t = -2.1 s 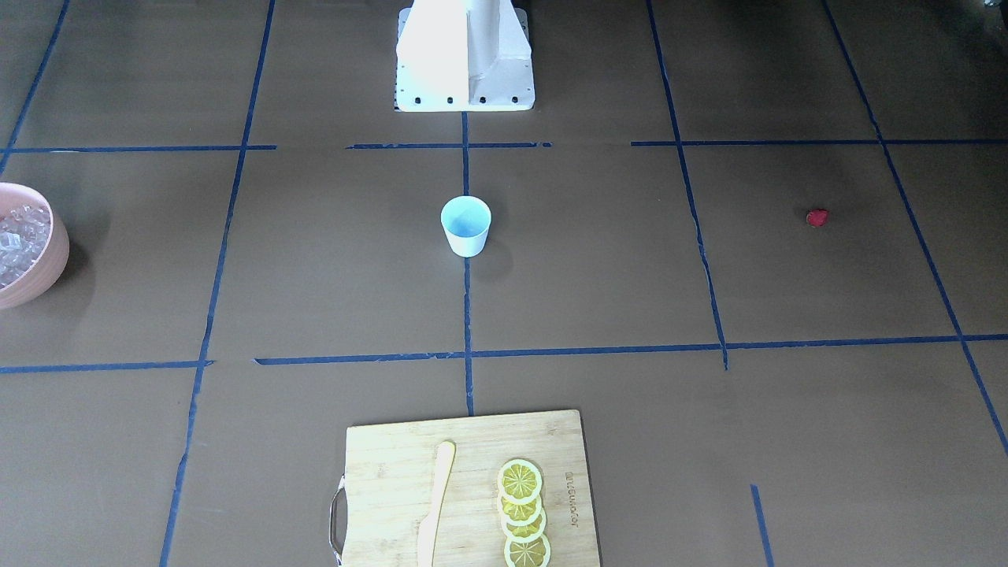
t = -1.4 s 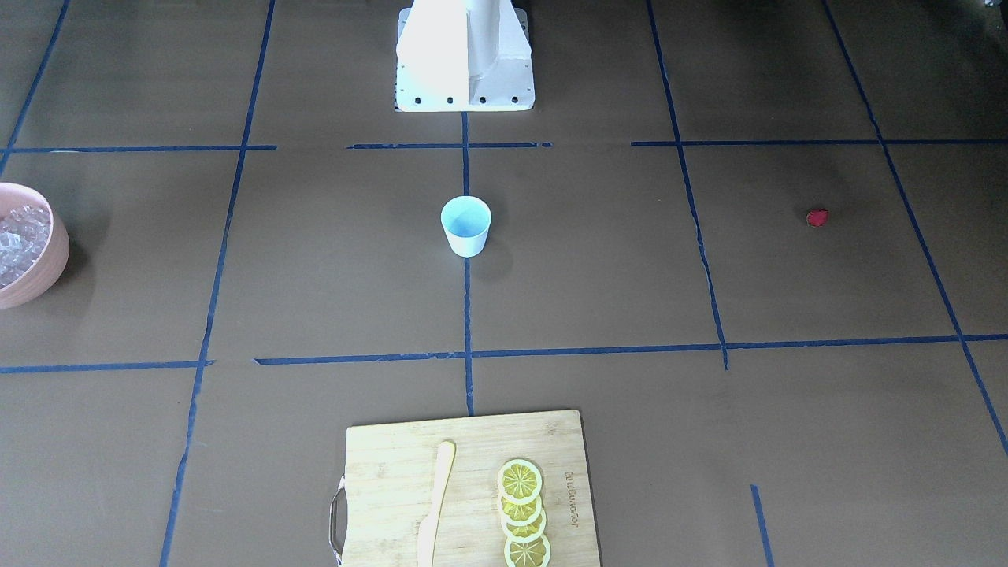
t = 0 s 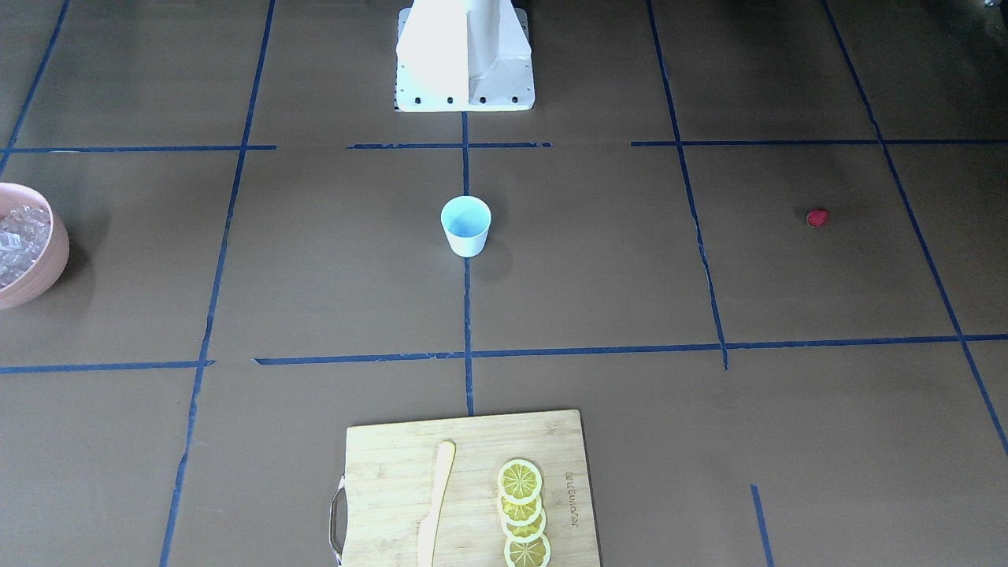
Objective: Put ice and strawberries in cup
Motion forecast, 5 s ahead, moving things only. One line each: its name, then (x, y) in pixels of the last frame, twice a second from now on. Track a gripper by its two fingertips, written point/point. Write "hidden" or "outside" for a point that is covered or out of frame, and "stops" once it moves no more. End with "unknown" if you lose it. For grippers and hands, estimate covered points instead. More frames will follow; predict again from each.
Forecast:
clear ice cube: hidden hidden hidden hidden hidden hidden hidden hidden hidden (261, 183) (323, 197)
left gripper: outside outside outside outside outside outside outside outside outside (254, 183)/(271, 180) (313, 193)/(332, 191)

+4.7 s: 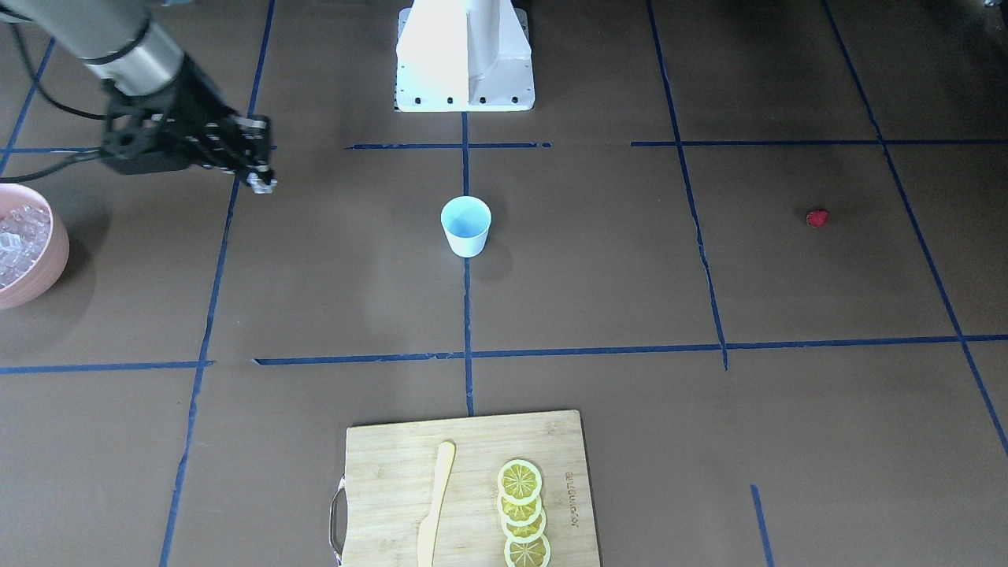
clear ice cube: (261, 183) (351, 204) (441, 225) (465, 232) stops
left gripper: (254, 183)/(271, 180) (340, 197)/(360, 196) (426, 212)/(449, 213) (396, 220)/(429, 224) (287, 227)/(330, 234) (230, 230)/(279, 239) outside outside outside outside outside

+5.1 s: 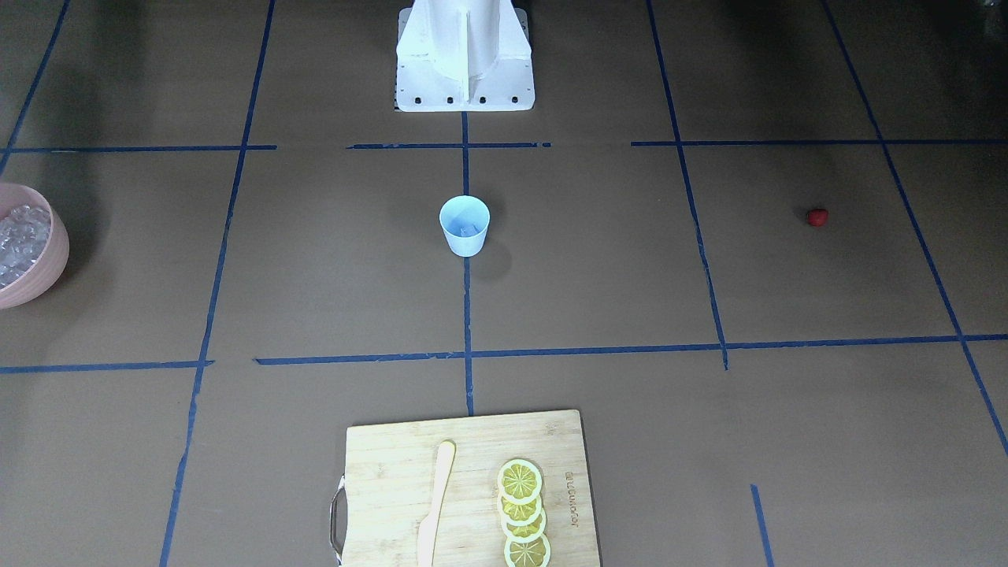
clear ice cube: hidden hidden hidden hidden hidden hidden (373, 221) (426, 221) (467, 222) (465, 226) (463, 229)
left gripper: outside outside outside outside outside outside (367, 219)/(380, 228) (420, 218)/(433, 227) (459, 216)/(476, 225) (453, 213)/(476, 224) (447, 210)/(476, 224)

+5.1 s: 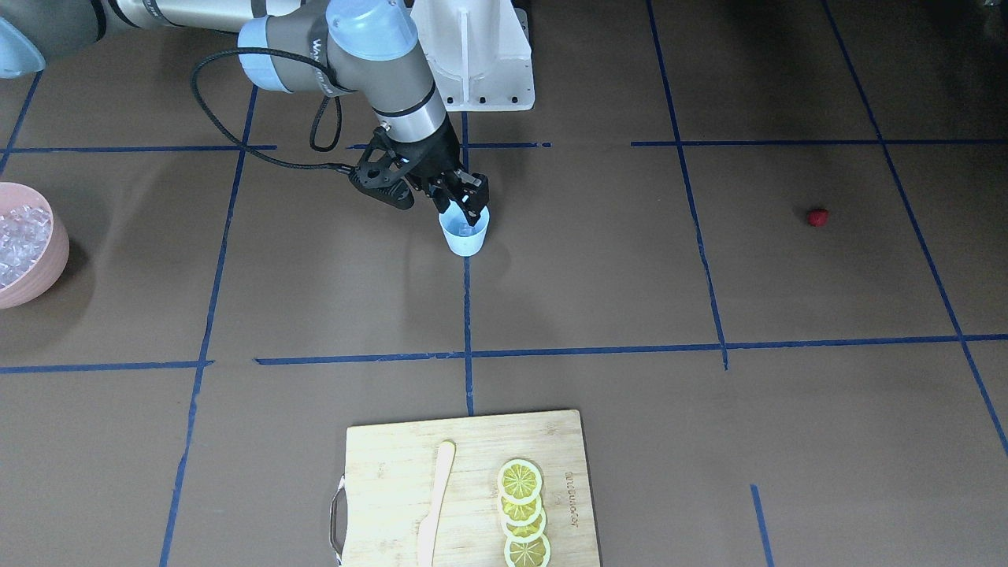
left gripper: (446, 209)/(476, 224) (306, 206)/(334, 225) (167, 202)/(193, 227) (27, 199)/(51, 228) outside outside outside outside outside (14, 234)/(18, 270) (18, 237)/(22, 264)

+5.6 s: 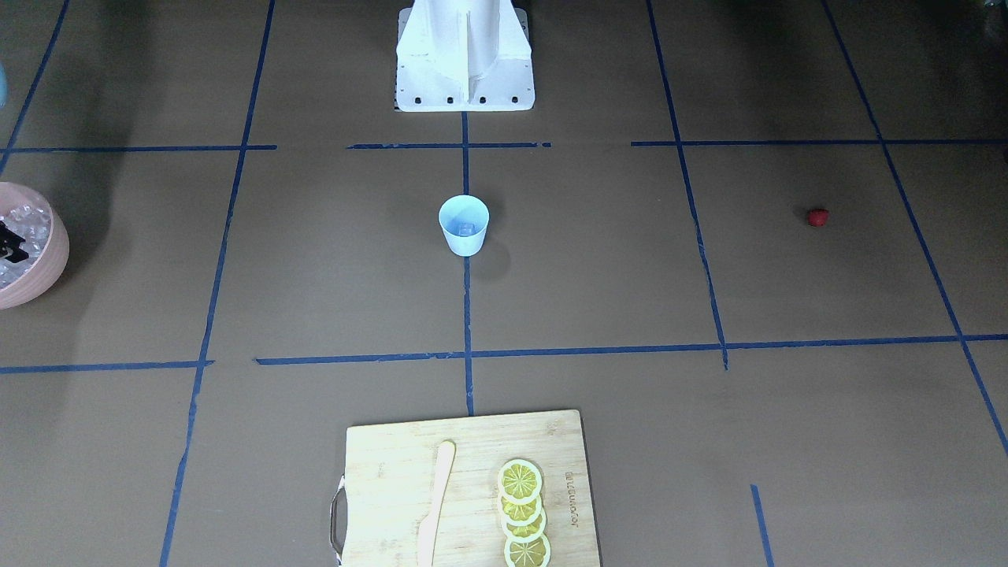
clear ice cube: (27, 249) (72, 236) (117, 224) (301, 205) (405, 203) (428, 213) (452, 223) (463, 228) stops
left gripper: (24, 241)/(27, 257) (68, 229)/(69, 243) (113, 217)/(112, 230) (298, 199)/(297, 212) (405, 192)/(405, 206) (432, 194)/(431, 207) (458, 196)/(457, 209) (415, 200)/(413, 213) (304, 207)/(303, 219) (223, 214)/(220, 227) (219, 215)/(216, 228)
right gripper: outside outside outside outside outside outside outside outside (866, 202)/(925, 205) (823, 220)/(878, 221) (813, 220)/(860, 221)

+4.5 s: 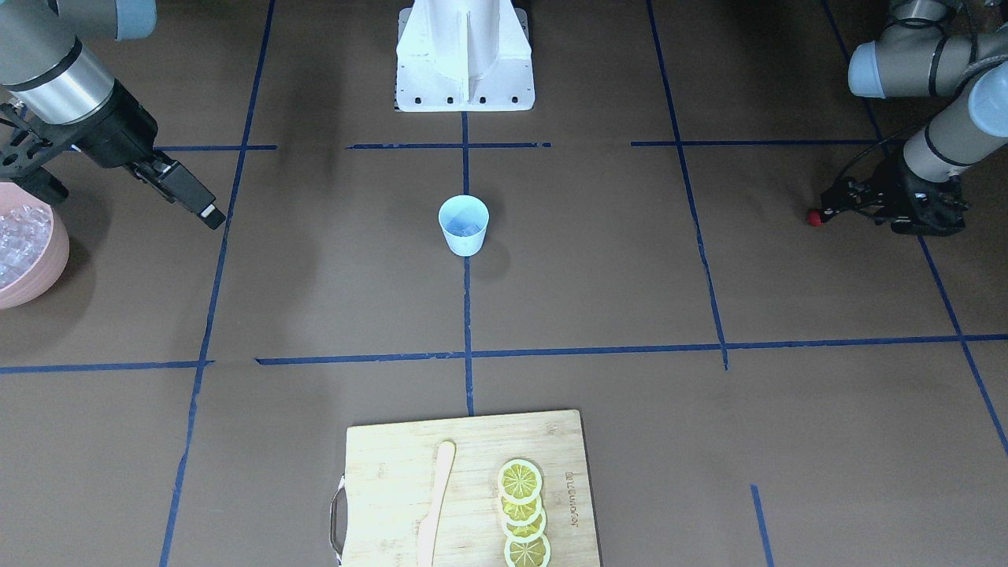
red strawberry: (816, 217) (816, 217) (816, 217) (811, 214) (801, 208) (778, 196) (631, 189) (478, 185) (470, 198) (472, 212) (473, 225)
left gripper: (221, 214)/(217, 227) (219, 215)/(215, 228) (217, 217)/(214, 229) (215, 217)/(212, 230) (215, 217)/(212, 230) (213, 218)/(210, 230) (197, 224)/(193, 235) (180, 230)/(176, 241) stops
right gripper: (821, 221)/(876, 222) (813, 220)/(860, 221) (806, 219)/(843, 220) (797, 216)/(828, 216) (788, 210)/(814, 210) (767, 198)/(789, 198) (620, 191)/(642, 192) (467, 186)/(489, 188) (454, 193)/(486, 195) (449, 200)/(492, 204) (444, 206)/(498, 211)

